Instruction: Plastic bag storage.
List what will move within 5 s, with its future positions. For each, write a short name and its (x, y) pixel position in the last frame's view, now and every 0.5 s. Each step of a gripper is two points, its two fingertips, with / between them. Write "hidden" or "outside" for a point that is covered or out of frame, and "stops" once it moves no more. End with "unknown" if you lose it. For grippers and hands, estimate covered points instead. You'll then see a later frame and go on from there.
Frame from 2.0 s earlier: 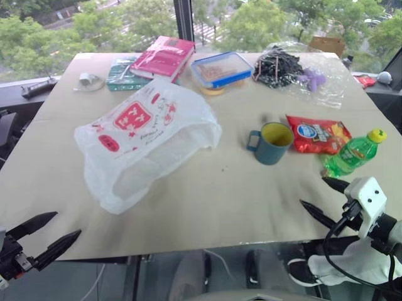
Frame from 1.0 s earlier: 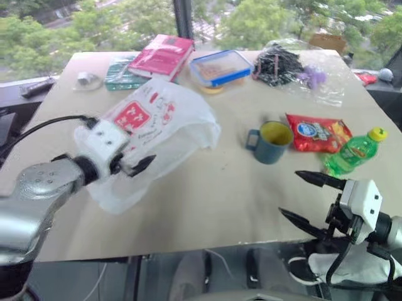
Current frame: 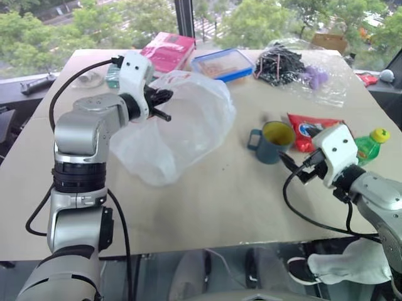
white plastic bag with red print: (172, 127) (176, 128) (176, 128) (176, 128) (177, 130) (181, 127) (183, 130) (194, 128) (202, 127) stops
blue mug with yellow interior: (273, 143) (273, 143) (252, 137) (227, 130) (199, 114) (188, 114) (193, 112) (199, 111) stops
green soda bottle with yellow cap: (354, 154) (354, 154) (354, 154) (354, 154) (354, 154) (349, 147) (349, 147) (350, 149) stops
left gripper: (171, 92)/(173, 95) (171, 90)/(174, 93) (175, 91)/(177, 93) (178, 91)/(180, 93) (179, 85)/(181, 88) (185, 92)/(187, 95) (185, 99)/(187, 102) (194, 99)/(196, 101) (202, 99)/(204, 102) stops
right gripper: (278, 152)/(306, 129) (269, 154)/(291, 133) (247, 150)/(265, 133) (221, 145)/(235, 133) (193, 121)/(204, 115) (181, 112)/(188, 105) (185, 113)/(200, 98) (267, 106)/(301, 89) (346, 121)/(377, 116) (346, 140)/(374, 139) (339, 147)/(364, 149)

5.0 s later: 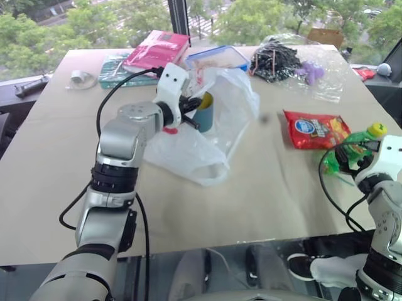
blue mug with yellow interior: (201, 111) (201, 111) (201, 111) (195, 111) (191, 111) (191, 111) (194, 111) stops
green soda bottle with yellow cap: (352, 149) (340, 143) (225, 117) (204, 115) (192, 124) (187, 132) (180, 134) stops
green lollipop: (334, 174) (325, 171) hidden (295, 165) hidden hidden (298, 167) (293, 164) (269, 150) (244, 135) (206, 127)
right gripper: (339, 147)/(364, 149) (325, 144)/(349, 143) (212, 126)/(233, 121) (195, 124)/(210, 119) (192, 129)/(204, 123) (203, 133)/(214, 123) (233, 139)/(251, 120) (276, 166)/(292, 145) (260, 152)/(271, 138) (244, 138)/(249, 130) (207, 135)/(212, 129)

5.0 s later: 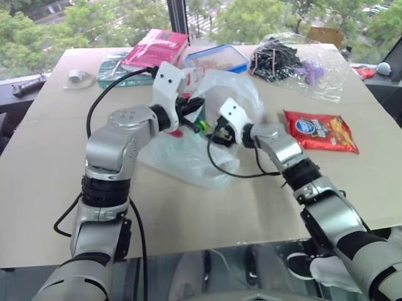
white plastic bag with red print: (200, 129) (200, 129) (200, 129) (200, 129) (200, 129) (200, 129) (199, 128) (194, 128) (192, 127) (192, 127) (190, 130)
green lollipop: (206, 127) (221, 125) (221, 125) (221, 125) (221, 125) (221, 125) (224, 127) (224, 127) (224, 127) (224, 127) hidden
red chip packet: (319, 131) (319, 131) (319, 131) (313, 132) (304, 133) (286, 137) (273, 140) (262, 131) (259, 130) (264, 103) (231, 134)
right gripper: (207, 135)/(212, 129) (246, 131)/(265, 103) (315, 155)/(338, 135) (324, 153)/(342, 140) (318, 145)/(328, 137) (304, 134)/(307, 130) (289, 128)/(291, 125) (281, 115)/(282, 111) (278, 114)/(279, 111) (289, 87)/(291, 83) (248, 117)/(249, 114)

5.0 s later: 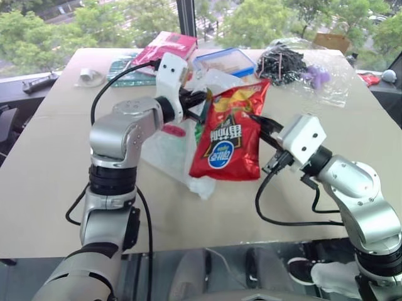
white plastic bag with red print: (190, 130) (192, 130) (196, 130) (192, 120) (185, 119) (188, 122) (190, 123) (189, 122) (189, 118) (200, 100) (246, 75)
green soda bottle with yellow cap: (186, 136) (186, 136) (186, 136) hidden hidden hidden hidden hidden hidden hidden (246, 108)
red chip packet: (231, 134) (230, 127) (232, 117) (198, 124) (192, 129) (200, 132) (202, 133) (200, 133) (203, 131) (212, 120) (237, 104)
left gripper: (205, 92)/(207, 95) (207, 108)/(210, 111) (218, 114)/(221, 117) (219, 79)/(222, 82) (208, 87)/(210, 90) (203, 92)/(210, 96) (197, 97)/(215, 109) (190, 129)/(197, 146) (221, 150)/(226, 159) (242, 141)/(247, 144) outside
right gripper: (248, 117)/(249, 114) (249, 112)/(250, 109) (246, 107)/(247, 104) (204, 112)/(207, 108) (188, 116)/(195, 111) (219, 123)/(240, 97) (235, 108)/(257, 88) (243, 95)/(252, 85) (247, 91)/(253, 85) (256, 83)/(259, 81) outside

